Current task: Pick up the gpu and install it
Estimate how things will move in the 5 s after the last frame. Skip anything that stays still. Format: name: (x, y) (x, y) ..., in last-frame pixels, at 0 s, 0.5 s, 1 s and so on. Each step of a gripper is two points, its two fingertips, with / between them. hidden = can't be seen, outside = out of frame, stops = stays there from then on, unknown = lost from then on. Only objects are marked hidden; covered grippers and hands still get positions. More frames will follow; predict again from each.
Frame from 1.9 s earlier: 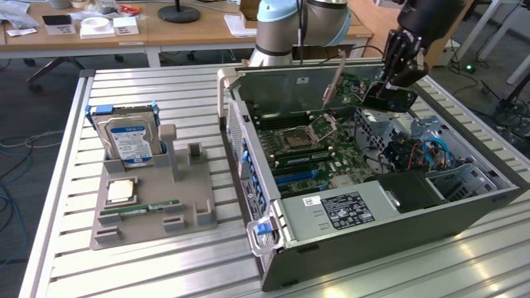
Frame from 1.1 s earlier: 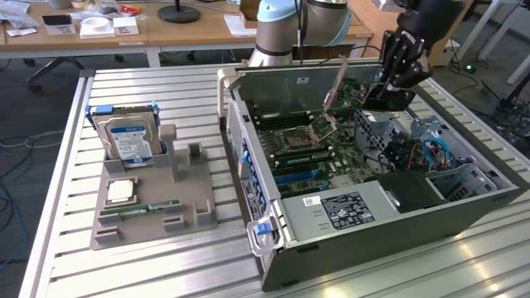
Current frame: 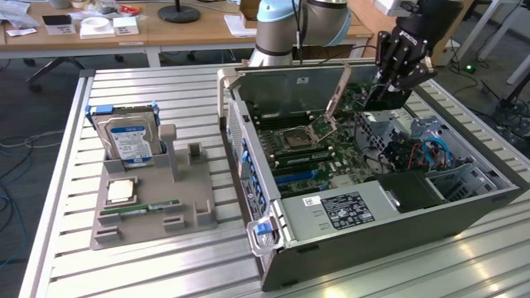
graphics card with metal bracket: (369, 96) (368, 96) (367, 96) (365, 97) (362, 97) (358, 98) (354, 98) (351, 99) (348, 99) (344, 100) (342, 101)
gripper: (378, 93)/(383, 99) (377, 93)/(382, 98) (376, 93)/(381, 99) (374, 93)/(379, 99) (368, 93)/(373, 99) (366, 95)/(370, 100) (363, 95)/(368, 101) (362, 95)/(366, 101) (357, 95)/(361, 101) (353, 96)/(358, 102) (352, 97)/(356, 103)

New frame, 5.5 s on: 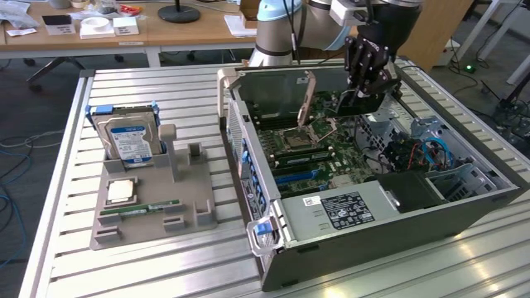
graphics card with metal bracket: (340, 102) (340, 102) (340, 102) (337, 103) (336, 104) (335, 105) (334, 105) (333, 107) (331, 108) (329, 109) (327, 111)
gripper: (350, 99)/(354, 105) (349, 99)/(353, 105) (349, 99)/(353, 105) (347, 100)/(352, 105) (344, 100)/(348, 106) (344, 100)/(348, 106) (344, 100)/(348, 106) (343, 103)/(347, 109) (341, 105)/(345, 111) (339, 106)/(343, 112) (337, 107)/(340, 113)

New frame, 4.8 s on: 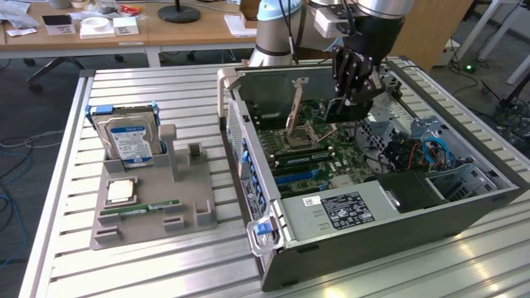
graphics card with metal bracket: (328, 110) (326, 112) (325, 114) (324, 114) (324, 115) (324, 115) (324, 117) stops

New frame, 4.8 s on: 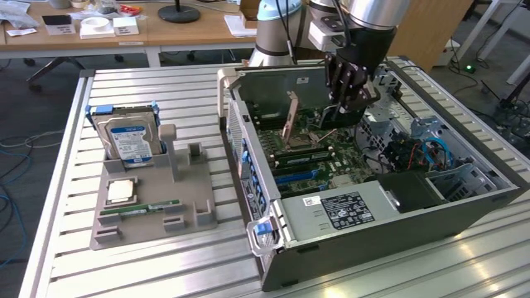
graphics card with metal bracket: (323, 119) (322, 120) (322, 122) (321, 123) (321, 125) (320, 127) (319, 129) (318, 131) (317, 132) stops
gripper: (332, 114)/(336, 119) (332, 114)/(336, 120) (331, 116)/(335, 122) (330, 118)/(334, 124) (330, 118)/(334, 124) (329, 121)/(333, 127) (328, 123)/(332, 129) (328, 123)/(332, 129) (327, 125)/(331, 131) stops

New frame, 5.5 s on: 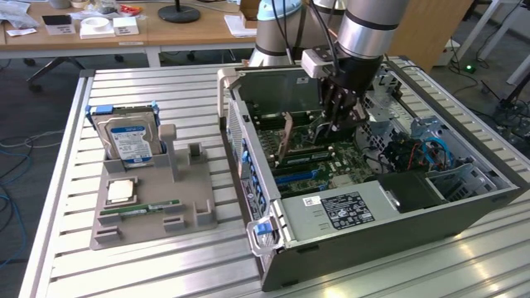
graphics card with metal bracket: (315, 137) (314, 139) (313, 141) (312, 142) (312, 143) (312, 144) (311, 145) (311, 147) (310, 148) stops
gripper: (325, 130)/(329, 136) (324, 132)/(328, 138) (322, 135)/(326, 140) (322, 135)/(326, 141) (322, 136)/(326, 142) (323, 138)/(326, 144) (322, 139)/(326, 145) (321, 140)/(324, 146) (320, 142)/(323, 148) stops

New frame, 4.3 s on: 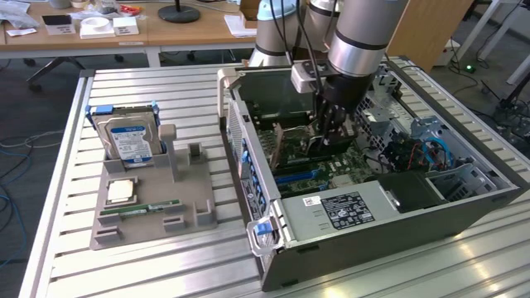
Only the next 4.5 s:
graphics card with metal bracket: (310, 149) (309, 151) (308, 153) (306, 155) (305, 157) (304, 158) (303, 159) stops
gripper: (319, 143)/(322, 149) (318, 145)/(321, 151) (319, 147)/(322, 153) (318, 148)/(321, 154) (315, 150)/(319, 156) (314, 151)/(317, 157) (313, 153)/(316, 159) stops

